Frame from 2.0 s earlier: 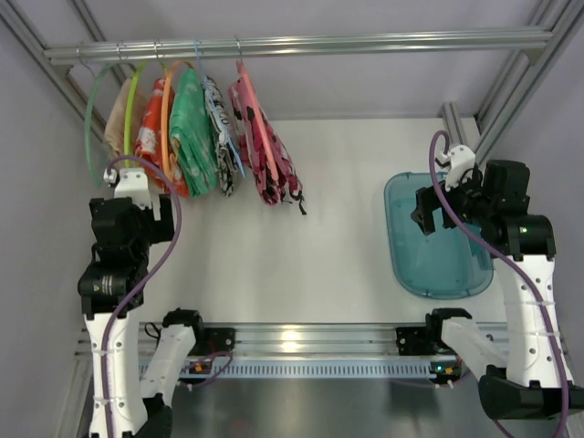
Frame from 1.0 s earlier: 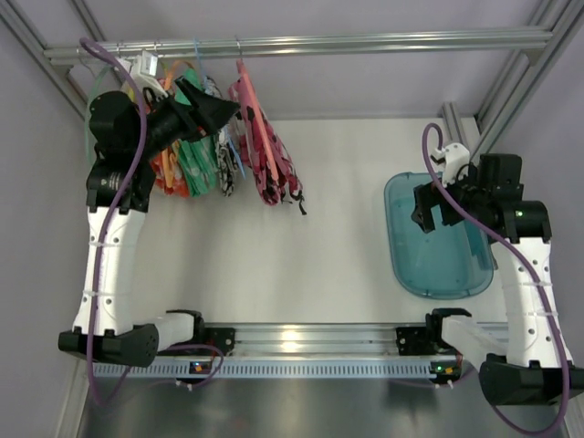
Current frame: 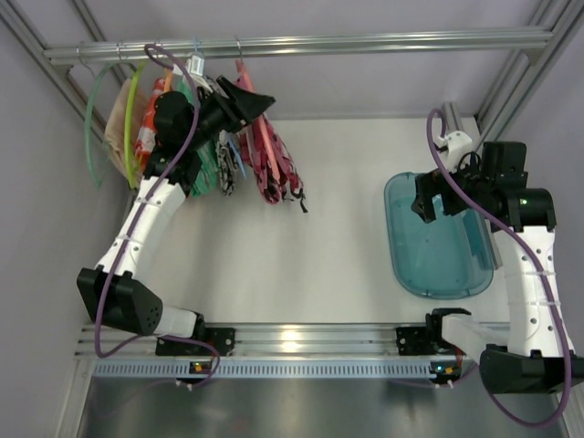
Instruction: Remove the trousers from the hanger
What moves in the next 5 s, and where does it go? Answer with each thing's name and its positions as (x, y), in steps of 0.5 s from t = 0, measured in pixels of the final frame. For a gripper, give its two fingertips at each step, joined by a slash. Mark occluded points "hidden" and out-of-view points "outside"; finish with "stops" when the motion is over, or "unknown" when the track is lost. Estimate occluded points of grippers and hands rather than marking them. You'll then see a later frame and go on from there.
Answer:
pink camouflage trousers: (268, 144) (254, 101) (261, 99) (262, 96) (266, 88) (295, 103) (299, 144) (310, 189) (305, 185) (309, 182) (315, 179)
pink plastic hanger: (258, 116) (252, 93) (257, 89) (259, 88) (266, 82) (281, 91) (289, 131) (313, 164) (308, 159) (311, 153) (316, 150)
robot's left gripper: (261, 103)/(273, 98) (267, 103)/(268, 103) (272, 101)/(273, 101) (273, 101)/(274, 101) (280, 105)/(282, 106) (289, 111)/(291, 113) (302, 130)/(303, 130) (330, 152)/(331, 151) (321, 140)/(323, 138) (325, 130)/(326, 128) (331, 130)/(332, 128)
robot's right gripper: (413, 207)/(444, 193) (413, 209)/(444, 196) (413, 212)/(445, 199) (413, 212)/(445, 199) (413, 212)/(445, 199) (413, 212)/(444, 198) (411, 193)/(444, 173) (382, 180)/(411, 154) (326, 217)/(350, 187) (314, 190)/(339, 167) (324, 175)/(340, 162)

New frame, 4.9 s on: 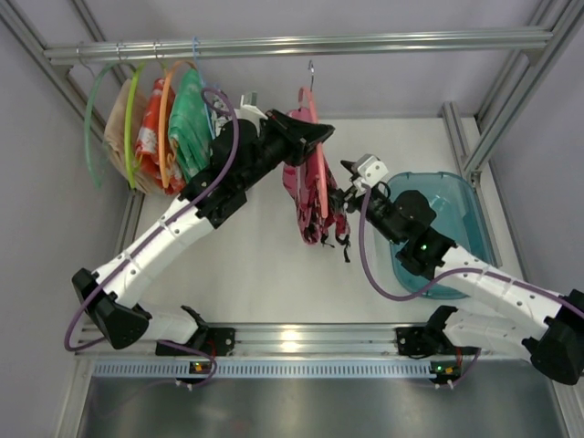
pink camouflage trousers: (313, 180) (326, 173) (331, 165) (337, 166) (330, 173) (324, 175) (318, 172) (316, 166) (323, 165) (336, 163) (354, 149)
pink plastic hanger: (316, 151) (318, 147) (320, 146) (323, 145) (324, 151) (325, 151) (324, 148) (323, 144) (321, 146) (317, 156) (316, 165)
robot's left gripper: (330, 129)/(331, 127) (331, 128)/(332, 126) (327, 135)/(328, 133) (329, 139)/(330, 138) (337, 135)/(338, 134) (340, 133)/(341, 132) (342, 132)/(343, 131) (341, 128)/(342, 127) (335, 132)/(336, 131) (330, 153)/(331, 152) (332, 152)/(333, 151)
robot's right gripper: (321, 179)/(341, 163) (338, 153)/(338, 153) (353, 139)/(353, 138) (362, 140)/(362, 140) (352, 154)/(352, 154) (327, 172)/(333, 165) (321, 173)/(331, 162) (324, 158)/(326, 156) (335, 139)/(335, 139) (357, 127)/(357, 127) (392, 138)/(392, 138)

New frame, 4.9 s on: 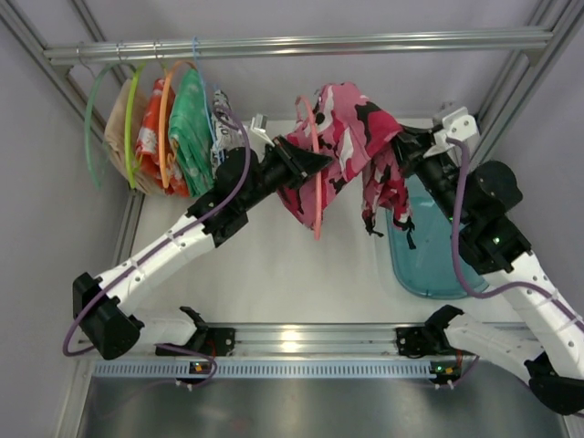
pink camouflage trousers: (349, 153) (367, 136) (398, 121) (426, 109) (421, 106) (401, 120) (382, 122) (382, 107) (393, 105) (406, 125) (404, 171)
pink plastic hanger: (314, 166) (321, 161) (327, 160) (333, 157) (342, 154) (349, 173) (341, 184) (326, 177) (322, 174) (320, 180) (333, 185)
robot's left gripper: (329, 158)/(330, 157) (335, 136)/(336, 135) (333, 161)/(335, 160) (334, 166)/(336, 165) (340, 173)/(341, 173) (356, 191)/(357, 190) (346, 211)/(347, 210) (339, 215)/(341, 214) (333, 214)/(335, 213) (322, 215)/(324, 214) (323, 227)/(325, 227)
robot's right gripper: (388, 124)/(388, 124) (383, 145)/(383, 145) (472, 48)/(472, 48) outside outside (428, 62)/(428, 62) (407, 35)/(407, 35) outside outside outside (480, 106)/(480, 106)

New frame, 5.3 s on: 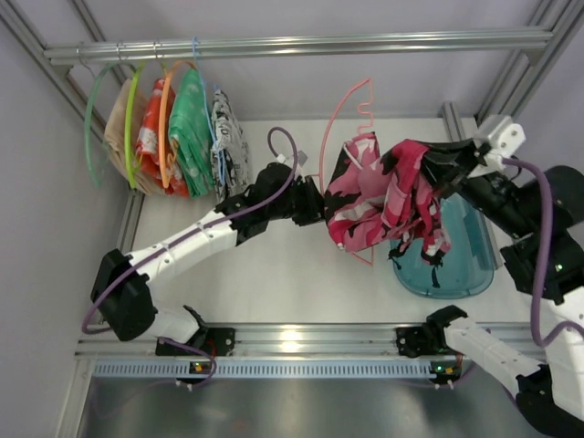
pink camouflage trousers: (387, 195) (386, 181) (389, 160) (455, 155) (484, 160) (482, 156) (465, 167) (461, 211) (436, 227) stops
pink plastic hanger: (347, 172) (350, 200) (354, 230) (348, 226) (348, 226) (348, 225) (351, 213) (346, 194) (342, 184) (337, 178) (330, 175)
robot's left gripper: (334, 216)/(337, 215) (333, 237)/(336, 237) (337, 246)/(340, 246) (319, 254)/(322, 254) (319, 254)/(321, 255) (319, 254)/(321, 255) (321, 243)/(324, 244) (314, 225)/(317, 226) (313, 220)/(315, 220) (309, 214)/(312, 215) (303, 213)/(306, 213)
robot's right gripper: (406, 143)/(406, 143) (397, 98)/(397, 98) (423, 64)/(423, 64) outside outside outside (575, 35)/(575, 35) (533, 137)/(533, 137) (464, 163)/(464, 163) (433, 179)/(443, 177) (441, 153)/(480, 143)

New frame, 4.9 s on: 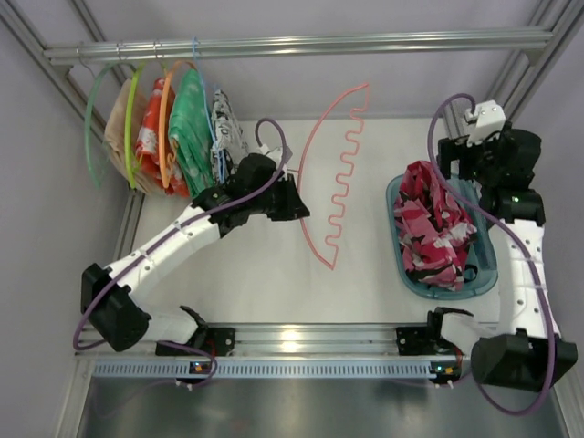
pink plastic hanger: (329, 173) (331, 185) (329, 186) (331, 181) (327, 182) (331, 195) (345, 168) (349, 127) (360, 117) (375, 110) (377, 117)
robot's left gripper: (304, 213)/(307, 213) (311, 222)/(314, 222) (318, 223)/(320, 222) (321, 217)/(324, 215) (318, 216)/(321, 215) (300, 210)/(330, 200) (277, 187)/(306, 191) (280, 172)/(306, 190) (292, 165)/(317, 182) (293, 162)/(318, 178) (292, 162)/(317, 176)
robot's right gripper: (439, 156)/(477, 148) (386, 191)/(413, 168) (332, 258)/(342, 232) (331, 260)/(341, 239) (342, 252)/(343, 251) (337, 250)/(337, 249) (346, 231)/(346, 230) (350, 192)/(350, 191) (350, 142)/(350, 142) (365, 129)/(365, 129) (361, 160)/(363, 160)

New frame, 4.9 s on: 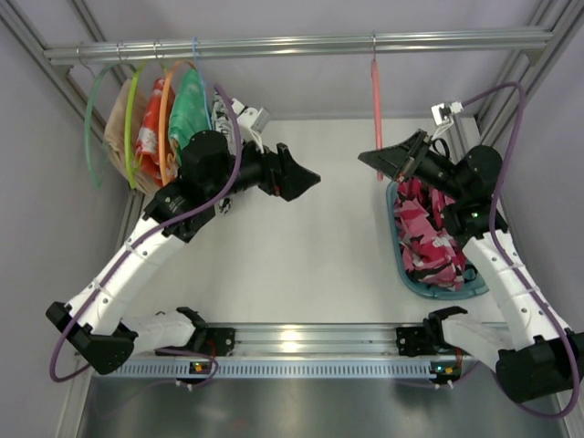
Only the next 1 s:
robot's left gripper: (293, 162)/(318, 177) (288, 160)/(314, 173) (273, 153)/(302, 160)
robot's right gripper: (361, 154)/(361, 155) (361, 164)/(372, 165) (399, 156)/(419, 154)

